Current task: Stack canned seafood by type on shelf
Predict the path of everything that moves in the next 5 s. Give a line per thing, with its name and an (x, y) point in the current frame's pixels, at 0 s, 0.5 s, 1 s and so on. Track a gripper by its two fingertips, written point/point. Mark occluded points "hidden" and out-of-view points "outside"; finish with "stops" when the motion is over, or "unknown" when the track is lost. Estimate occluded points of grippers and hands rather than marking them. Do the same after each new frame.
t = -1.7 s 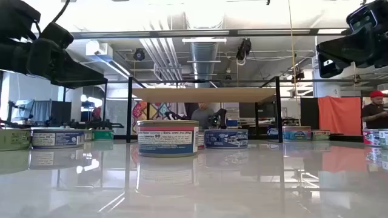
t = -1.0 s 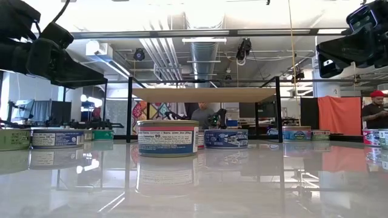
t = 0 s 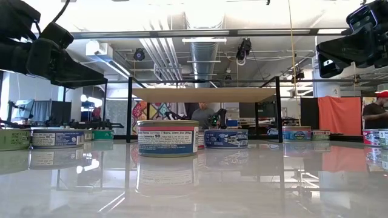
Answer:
robot's left gripper: (107, 82)/(104, 79) (107, 82)/(104, 79) (107, 82)/(104, 79) (107, 82)/(104, 79) (107, 82)/(104, 79) (107, 82)/(104, 79) (107, 82)/(104, 79) (108, 80)/(104, 79) (112, 39)/(109, 21) (153, 51)/(154, 32) (203, 86)/(213, 79)
robot's right gripper: (321, 59)/(321, 59) (319, 40)/(319, 41) (370, 31)/(369, 31) (333, 60)/(330, 62) (296, 63)/(277, 76) (231, 117)/(231, 120) (227, 135)/(228, 137) (258, 111)/(245, 121) (276, 114)/(263, 119) (284, 140)/(269, 139) (285, 141)/(271, 137)

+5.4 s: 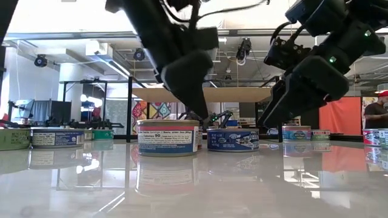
dark blue tuna can: (233, 140) (238, 140) (252, 140) (256, 140) (253, 139) (253, 120) (240, 76) (210, 62) (202, 78) (204, 81) (206, 81)
robot's left gripper: (198, 111)/(205, 117) (202, 121)/(209, 130) (208, 104)/(216, 113) (219, 123)/(230, 132) (223, 126)/(235, 135) (211, 86)/(221, 93) (182, 73)/(191, 65) (183, 74)/(189, 64) (191, 55)/(199, 43) (196, 41)/(205, 27) (188, 39)/(201, 30)
robot's right gripper: (266, 128)/(259, 127) (267, 129)/(261, 128) (292, 138)/(274, 135) (270, 149)/(259, 143) (257, 152)/(248, 148) (264, 142)/(256, 139) (250, 68)/(247, 72) (207, 63)/(213, 65) (202, 83)/(210, 84) (202, 83)/(211, 85) (209, 87)/(216, 87)

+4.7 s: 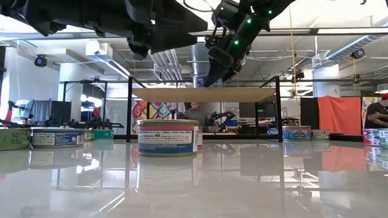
dark blue tuna can: (206, 82) (207, 81) (206, 80) (201, 82) stops
dark blue tuna can: (58, 139) (58, 139) (58, 139) (58, 139) (58, 139) (58, 139) (58, 139) (58, 139) (58, 139) (58, 139) (68, 139)
robot's left gripper: (198, 38)/(207, 25) (188, 26)/(200, 18) (196, 50)/(204, 45) (205, 75)/(213, 75) (192, 61)/(200, 60) (172, 81)/(181, 81) (178, 85)/(187, 84) (169, 54)/(175, 52) (84, 50)/(86, 45) (45, 109)/(53, 113) (34, 131)/(38, 135)
robot's right gripper: (207, 87)/(215, 87) (208, 83)/(214, 83) (206, 83)/(213, 83) (206, 83)/(212, 84) (214, 64)/(221, 67) (229, 40)/(233, 49) (230, 36)/(234, 47) (229, 35)/(232, 44) (231, 34)/(226, 43) (236, 48)/(232, 59) (238, 50)/(234, 62)

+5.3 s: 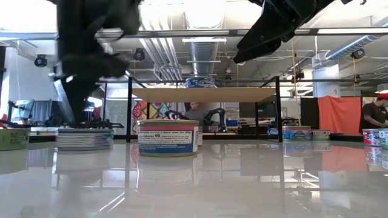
dark blue tuna can: (83, 139) (89, 140) (92, 140) (153, 142) (179, 142) (179, 142) (179, 142) (179, 142) (185, 142) (194, 142) (201, 142)
blue and red can with gold rim: (168, 138) (168, 138) (168, 138) (215, 138) (242, 138) (242, 137) (249, 137) (239, 136) (231, 136) stops
robot's left gripper: (76, 123)/(79, 125) (86, 107)/(83, 114) (74, 136)/(73, 142) (123, 136)/(122, 134) (142, 107)/(140, 104) (122, 121)/(121, 120) (118, 110)/(118, 107) (121, 114)/(121, 111) (126, 121)/(127, 118) (155, 148)/(159, 150) (167, 151)/(171, 153)
robot's right gripper: (238, 49)/(234, 62) (238, 50)/(235, 63) (240, 51)/(237, 64) (240, 51)/(237, 64) (255, 76)/(241, 85) (280, 129)/(255, 122) (269, 93)/(249, 95) (245, 135)/(235, 118) (249, 120)/(235, 112) (213, 142)/(214, 134) (225, 155)/(221, 142)

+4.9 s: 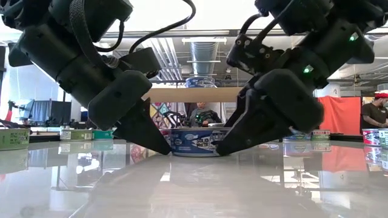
dark blue tuna can: (201, 142) (202, 142) (204, 142) (205, 142) (204, 138) (202, 127) (205, 124) (206, 125) (217, 72) (228, 63) (234, 79)
robot's left gripper: (167, 151)/(171, 153) (167, 152)/(171, 154) (166, 152)/(170, 154) (166, 151)/(170, 154) (167, 150)/(172, 152) (175, 146)/(180, 148) (183, 143)/(189, 145) (186, 138)/(191, 141) (155, 104)/(159, 106) (145, 98)/(149, 99) (148, 96)/(152, 96)
robot's right gripper: (220, 154)/(218, 141) (229, 160)/(222, 145) (231, 160)/(222, 146) (232, 155)/(222, 141) (223, 147)/(214, 136) (206, 131)/(203, 128) (209, 134)/(206, 132) (210, 136)/(207, 133) (227, 45)/(221, 61) (227, 66)/(233, 67) (232, 84)/(239, 81)

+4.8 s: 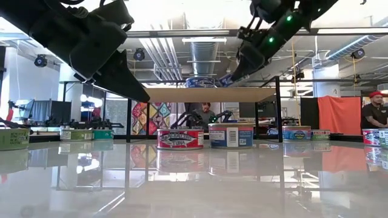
dark blue tuna can: (233, 78) (234, 80) (231, 81) (226, 84) (224, 86) (224, 87) (218, 88) (211, 88) (207, 88) stops
robot's left gripper: (144, 99)/(148, 99) (183, 50)/(187, 47) (203, 45)/(207, 42) (199, 59)/(202, 58) (190, 64)/(192, 63) (181, 69)/(184, 68) (178, 80)/(180, 78) (186, 82)/(189, 81) (184, 75)/(187, 74) (176, 44)/(174, 40) (166, 64)/(164, 60)
robot's right gripper: (232, 80)/(239, 78) (232, 80)/(238, 77) (234, 84)/(238, 80) (228, 92)/(231, 86) (219, 78)/(223, 73) (239, 85)/(242, 78) (226, 90)/(230, 82) (217, 89)/(224, 82) (223, 76)/(228, 71) (224, 62)/(227, 66) (245, 34)/(236, 56)

